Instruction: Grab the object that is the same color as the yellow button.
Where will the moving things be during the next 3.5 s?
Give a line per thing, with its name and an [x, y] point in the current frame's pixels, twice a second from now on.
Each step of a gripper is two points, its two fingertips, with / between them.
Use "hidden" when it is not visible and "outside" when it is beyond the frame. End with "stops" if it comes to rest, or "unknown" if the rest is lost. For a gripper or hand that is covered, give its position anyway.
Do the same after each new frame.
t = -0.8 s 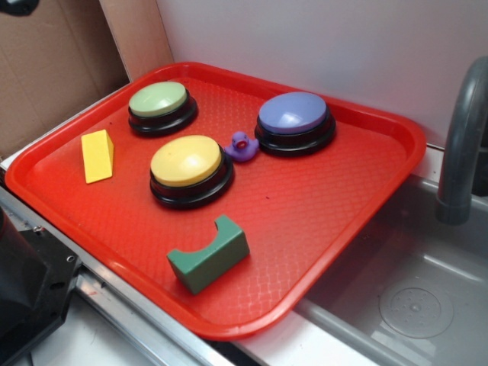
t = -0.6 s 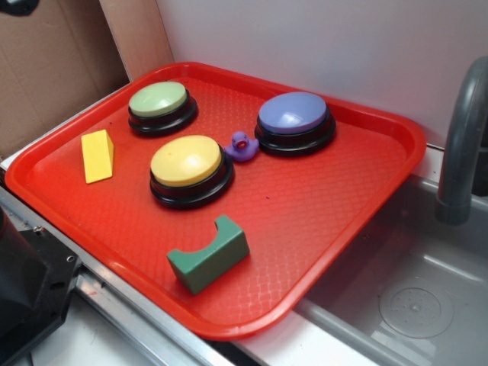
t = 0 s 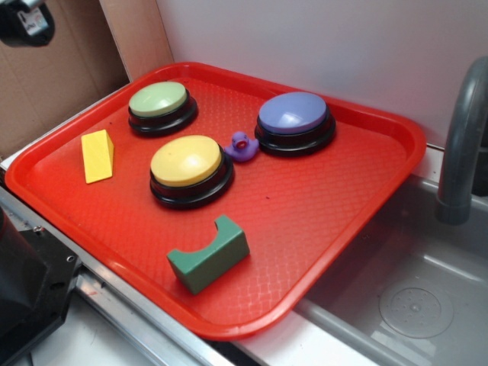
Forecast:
yellow wedge block: [98, 156] [98, 156] [98, 156] [97, 156] [96, 156] [95, 156] [93, 148] [91, 140]
robot's right gripper: outside/[39, 40] [14, 88]/[69, 80] [42, 128]/[100, 114] [69, 139]/[123, 126] [68, 154]/[118, 139] [77, 161]/[124, 148] [85, 160]/[121, 151] [82, 135]/[122, 128]

